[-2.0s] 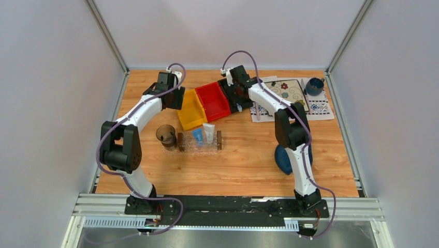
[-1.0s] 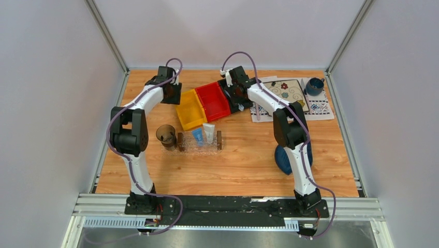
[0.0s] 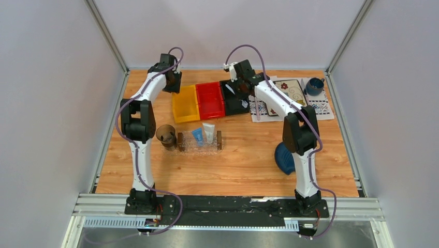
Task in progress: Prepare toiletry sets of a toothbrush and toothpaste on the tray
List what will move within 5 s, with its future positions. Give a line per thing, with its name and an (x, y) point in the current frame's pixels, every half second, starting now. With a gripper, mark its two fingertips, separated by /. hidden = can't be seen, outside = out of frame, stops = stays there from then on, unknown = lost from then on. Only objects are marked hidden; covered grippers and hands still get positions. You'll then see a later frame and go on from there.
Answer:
light blue toothbrush: (237, 95) (240, 96) (244, 99) (239, 112) (232, 124) (226, 134) (225, 134) (224, 132) (216, 119) (204, 99) (202, 82)
robot's left gripper: (173, 92)/(179, 93) (170, 88)/(181, 89) (161, 65)/(174, 68) (166, 83)/(178, 92) (183, 105)/(190, 123) (199, 119)/(200, 137) (205, 124)/(205, 137) (205, 132)/(205, 132) (199, 131)/(199, 131) (191, 113)/(191, 113) (197, 95)/(197, 95)
robot's right gripper: (238, 97)/(238, 97) (242, 98)/(242, 98) (247, 101)/(248, 101) (240, 117)/(241, 116) (230, 133)/(230, 132) (225, 135)/(225, 135) (224, 135)/(224, 135) (223, 134)/(224, 133) (227, 117)/(232, 107) (240, 98)/(249, 86) (225, 96)/(233, 84)

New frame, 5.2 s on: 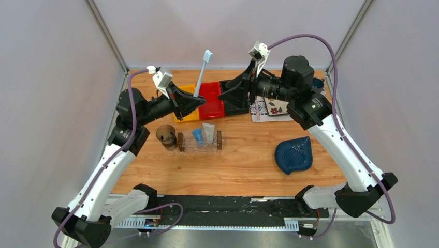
light blue toothbrush: (202, 75) (204, 79) (204, 81) (204, 84) (204, 89) (206, 98) (209, 108) (208, 116) (206, 121) stops
robot's left gripper: (205, 99)/(205, 99) (210, 105)/(210, 105) (211, 107)/(211, 107) (211, 108)/(211, 108) (208, 110)/(211, 119) (198, 111)/(202, 123) (200, 102)/(204, 116) (204, 98)/(206, 113) (206, 101)/(207, 115) (207, 108)/(207, 112) (206, 111)/(206, 111)
robot's right gripper: (218, 97)/(225, 86) (207, 99)/(211, 89) (199, 100)/(202, 92) (197, 100)/(197, 99) (199, 101)/(199, 99) (210, 102)/(211, 101) (211, 117)/(211, 115) (207, 128)/(207, 126) (205, 132)/(205, 130) (205, 132)/(205, 130) (206, 131)/(206, 124)

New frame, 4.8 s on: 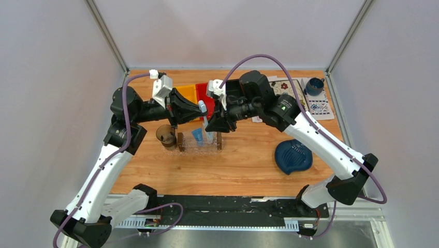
light blue toothbrush: (206, 121) (198, 121) (191, 121) (187, 121) (184, 122) (185, 125) (187, 127) (187, 128) stops
robot's left gripper: (207, 111)/(207, 111) (202, 111)/(202, 111) (188, 110)/(188, 110) (182, 110)/(182, 110) (184, 112)/(184, 112) (186, 116)/(186, 116) (187, 119)/(187, 119) (188, 121)/(188, 121) stops
robot's right gripper: (206, 130)/(206, 127) (209, 132)/(210, 122) (220, 130)/(223, 120) (228, 127)/(231, 118) stops

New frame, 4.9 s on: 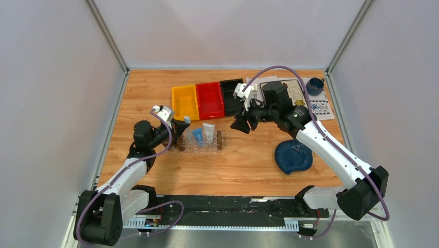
robot's left gripper: (189, 123)/(189, 123) (190, 123)/(190, 123) (190, 124)/(190, 124) (189, 124)/(190, 125) (189, 125)/(191, 126) (187, 123)/(192, 127) (182, 122)/(188, 127) (183, 126)/(188, 132) (172, 116)/(179, 122) (148, 106)/(165, 113) (134, 100)/(155, 105)
robot's right gripper: (231, 126)/(234, 118) (231, 127)/(234, 119) (231, 127)/(234, 119) (231, 127)/(234, 119) (231, 127)/(234, 119) (231, 127)/(234, 119) (231, 127)/(234, 119) (230, 128)/(234, 119) (242, 115)/(253, 104) (273, 98)/(295, 93) (283, 98)/(307, 96)

